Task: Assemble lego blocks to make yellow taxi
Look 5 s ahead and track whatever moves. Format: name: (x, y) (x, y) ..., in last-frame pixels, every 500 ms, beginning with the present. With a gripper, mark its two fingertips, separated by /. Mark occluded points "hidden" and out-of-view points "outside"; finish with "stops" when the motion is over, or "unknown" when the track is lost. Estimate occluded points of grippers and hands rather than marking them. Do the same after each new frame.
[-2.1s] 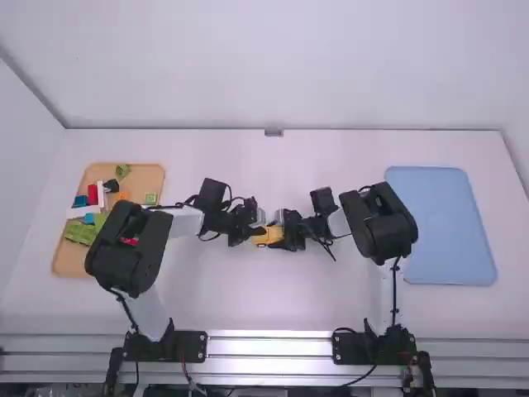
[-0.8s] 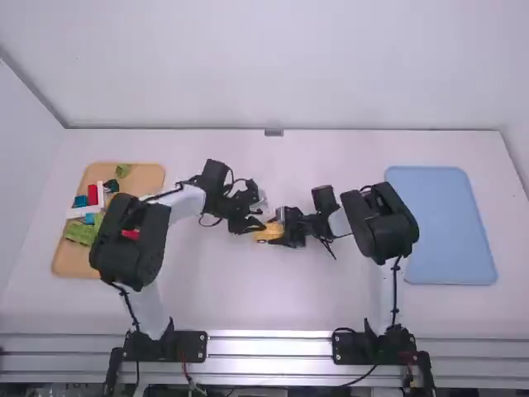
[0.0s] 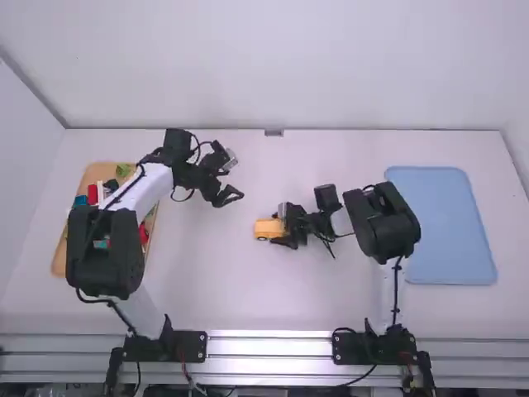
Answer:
orange-yellow roof block: hidden hidden hidden hidden (120, 201) (120, 201) (120, 201) hidden hidden hidden (169, 167)
robot's left gripper: (229, 173)/(242, 195) (212, 173)/(234, 187) (158, 179)/(193, 179) (104, 183)/(142, 173) (55, 191)/(93, 176) (70, 189)/(105, 180) (104, 196)/(120, 196) (110, 202)/(126, 203) (116, 207)/(126, 207) (121, 205)/(130, 205) (168, 171)/(176, 176)
robot's right gripper: (271, 240)/(272, 217) (285, 240)/(290, 211) (282, 229)/(288, 198) (284, 225)/(291, 194) (284, 224)/(291, 192) (282, 221)/(290, 189) (281, 220)/(290, 189) (281, 221)/(290, 190) (281, 221)/(290, 190) (278, 213)/(289, 182) (266, 192)/(279, 161)

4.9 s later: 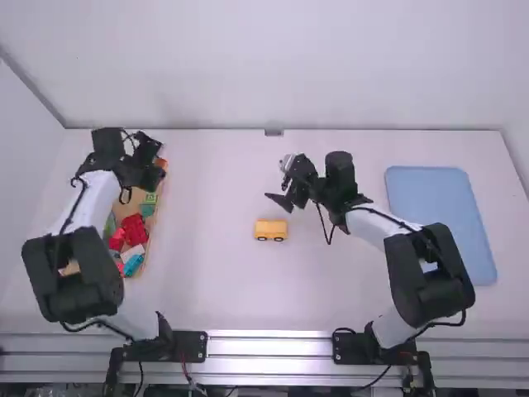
orange-yellow roof block: (160, 165) (226, 174) (247, 180) (249, 181) (267, 184) (285, 187) hidden hidden hidden hidden hidden
robot's left gripper: (154, 170)/(162, 174) (231, 175)/(235, 183) (252, 181)/(255, 190) (253, 183)/(255, 191) (241, 175)/(256, 199) (226, 173)/(247, 192) (225, 174)/(247, 192) (225, 174)/(247, 193) (225, 175)/(247, 193) (228, 177)/(248, 196) (241, 185)/(253, 213)
robot's right gripper: (267, 193)/(281, 163) (262, 195)/(261, 165) (252, 191)/(248, 173) (249, 187)/(248, 178) (257, 170)/(259, 163) (290, 196)/(295, 190) (310, 229)/(313, 221) (305, 230)/(307, 221) (304, 243)/(309, 214) (305, 232)/(308, 203) (313, 236)/(318, 206)

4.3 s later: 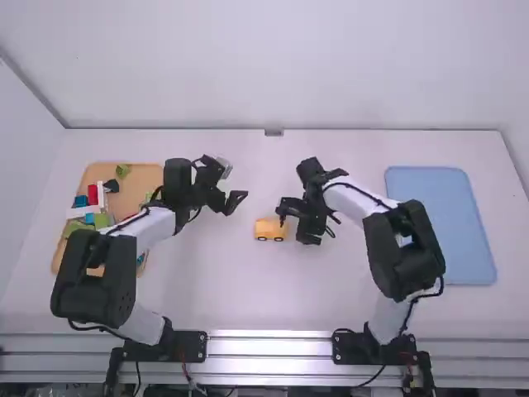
orange-yellow roof block: hidden hidden hidden (308, 229) (309, 229) (310, 229) (306, 225) (300, 220) (295, 215) (286, 214) (282, 214)
robot's left gripper: (225, 175)/(247, 193) (238, 182)/(252, 207) (242, 185)/(253, 214) (242, 185)/(253, 213) (242, 185)/(253, 213) (242, 190)/(253, 218) (253, 202)/(258, 232) (264, 213)/(267, 243) (264, 211)/(267, 240) (268, 214)/(268, 243) (268, 216)/(269, 239)
robot's right gripper: (304, 242)/(307, 213) (312, 230)/(317, 201) (315, 239)/(320, 209) (308, 237)/(310, 211) (309, 236)/(309, 219) (311, 231)/(312, 224) (303, 227)/(302, 220) (297, 221)/(297, 213) (295, 219)/(294, 211) (287, 218)/(287, 210) (284, 213)/(284, 204)

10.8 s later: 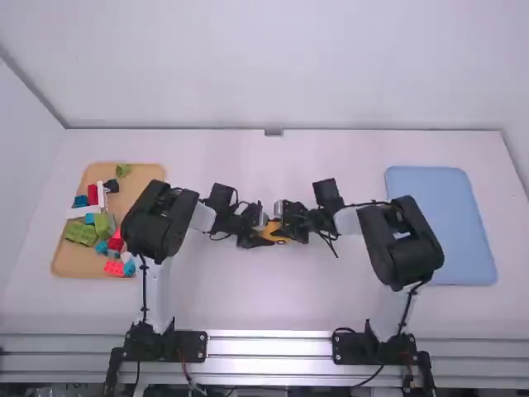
yellow toy car base: (274, 232) (274, 232) (273, 231) (273, 231) (272, 231) (272, 231) (272, 230) (271, 231) (269, 232) (269, 221) (318, 191)
orange-yellow roof block: (274, 227) (278, 226) (276, 226) (274, 226) (273, 226) (271, 226) (274, 223) (274, 227) (271, 227) (270, 216) (318, 186)
robot's left gripper: (274, 225)/(273, 242) (274, 225)/(273, 242) (273, 225)/(273, 242) (273, 225)/(272, 242) (272, 224)/(271, 241) (271, 223)/(270, 240) (272, 224)/(272, 240) (273, 218)/(272, 246) (255, 213)/(259, 241) (218, 186)/(239, 208) (166, 191)/(199, 185)
robot's right gripper: (272, 233)/(273, 224) (275, 231)/(275, 223) (272, 231)/(272, 222) (273, 233)/(273, 225) (270, 232)/(270, 224) (268, 231)/(268, 221) (269, 231)/(268, 214) (283, 234)/(285, 213) (269, 245)/(271, 215) (262, 233)/(264, 217) (297, 199)/(309, 188)

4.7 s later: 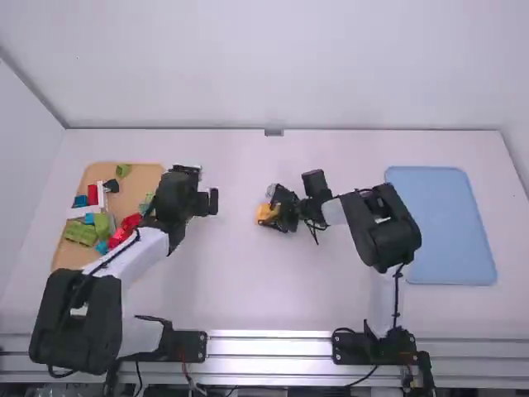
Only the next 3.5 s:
yellow toy car base: (269, 216) (350, 175) (419, 208) (421, 227) (421, 226) hidden (421, 226) (421, 226)
orange-yellow roof block: (269, 211) (350, 170) hidden hidden hidden hidden (424, 221) (424, 221)
robot's left gripper: (186, 186)/(219, 191) (165, 190)/(199, 184) (180, 183)/(213, 188) (191, 182)/(222, 191) (180, 169)/(215, 179) (151, 166)/(184, 169) (158, 201)/(177, 202) (170, 228)/(177, 229)
robot's right gripper: (263, 223)/(267, 208) (337, 181)/(355, 175) (412, 200)/(431, 207) (407, 213)/(439, 225) (386, 182)/(424, 186) (364, 177)/(397, 178) (373, 192)/(393, 193) (373, 225)/(380, 225)

